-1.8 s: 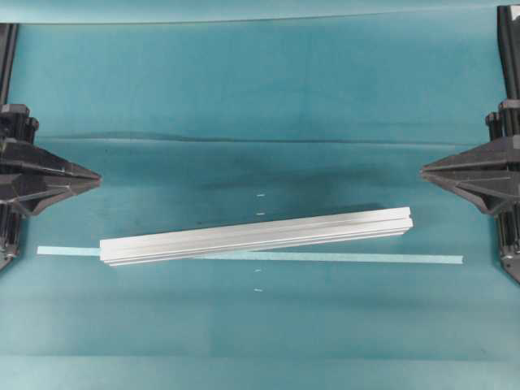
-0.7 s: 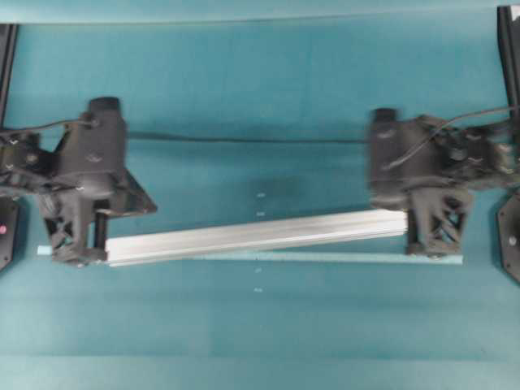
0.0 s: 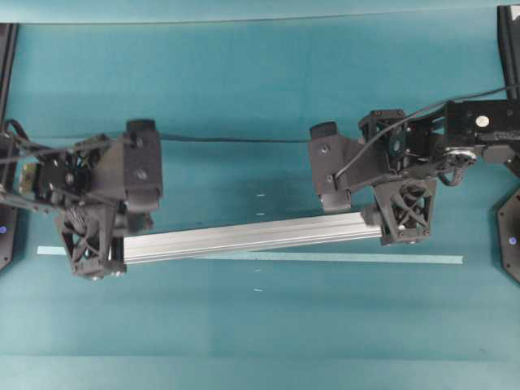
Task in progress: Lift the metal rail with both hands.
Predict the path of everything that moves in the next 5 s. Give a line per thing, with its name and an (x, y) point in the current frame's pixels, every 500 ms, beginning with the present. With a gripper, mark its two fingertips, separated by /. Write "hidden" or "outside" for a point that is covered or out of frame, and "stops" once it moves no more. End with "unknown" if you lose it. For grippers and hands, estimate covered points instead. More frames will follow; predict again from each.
silver metal rail: (257, 236) (257, 236) (257, 236) (257, 236) (257, 236) (256, 232) (254, 214) (251, 192) (254, 179) (259, 183) (263, 201)
robot's left gripper: (156, 219)/(156, 232) (158, 210)/(158, 268) (159, 221)/(163, 275) (164, 227)/(168, 278) (172, 244)/(173, 262) (171, 244)/(172, 262) (162, 227)/(164, 247) (140, 201)/(142, 224) (138, 185)/(140, 209) (145, 174)/(147, 196) (163, 194)/(165, 214)
robot's right gripper: (362, 220)/(353, 182) (364, 238)/(351, 184) (359, 245)/(347, 195) (357, 250)/(346, 201) (352, 240)/(348, 220) (352, 240)/(348, 220) (363, 215)/(358, 193) (387, 194)/(382, 167) (387, 194)/(385, 167) (386, 200)/(386, 174) (379, 224)/(379, 200)

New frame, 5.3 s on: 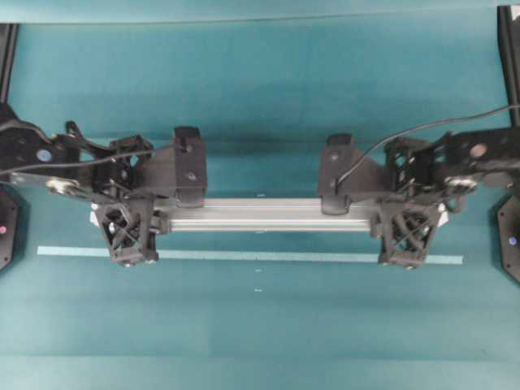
silver metal rail: (267, 214) (262, 228) (261, 233) (259, 235) stops
robot's left gripper: (167, 204)/(168, 223) (167, 218)/(167, 236) (168, 223)/(169, 240) (167, 224)/(168, 241) (167, 229)/(168, 246) (169, 229)/(170, 246) (171, 230)/(171, 247) (171, 223)/(172, 253) (170, 216)/(170, 265) (156, 204)/(155, 258) (148, 190)/(146, 249)
robot's right gripper: (373, 235)/(374, 212) (361, 251)/(362, 230) (356, 255)/(356, 234) (353, 256)/(354, 236) (353, 258)/(353, 237) (352, 258)/(353, 238) (350, 257)/(351, 237) (349, 273)/(352, 227) (347, 273)/(349, 227) (344, 256)/(347, 204) (359, 224)/(363, 169)

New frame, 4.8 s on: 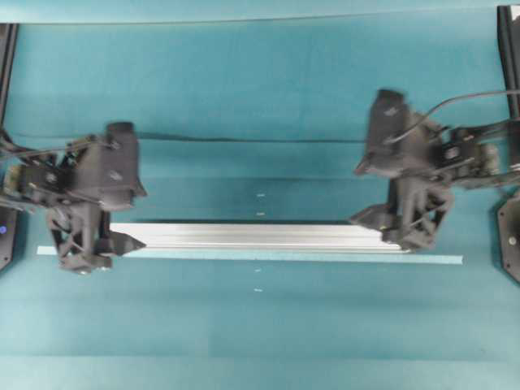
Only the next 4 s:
robot's left gripper: (150, 194)/(149, 252) (150, 186)/(147, 247) (146, 173)/(141, 238) (108, 147)/(97, 219) (98, 140)/(85, 214) (100, 144)/(88, 216) (104, 148)/(91, 219) stops
robot's right gripper: (348, 230)/(354, 176) (370, 220)/(373, 162) (409, 206)/(409, 144) (447, 190)/(443, 122) (452, 189)/(447, 120) (459, 189)/(454, 120) (457, 193)/(452, 126) stops

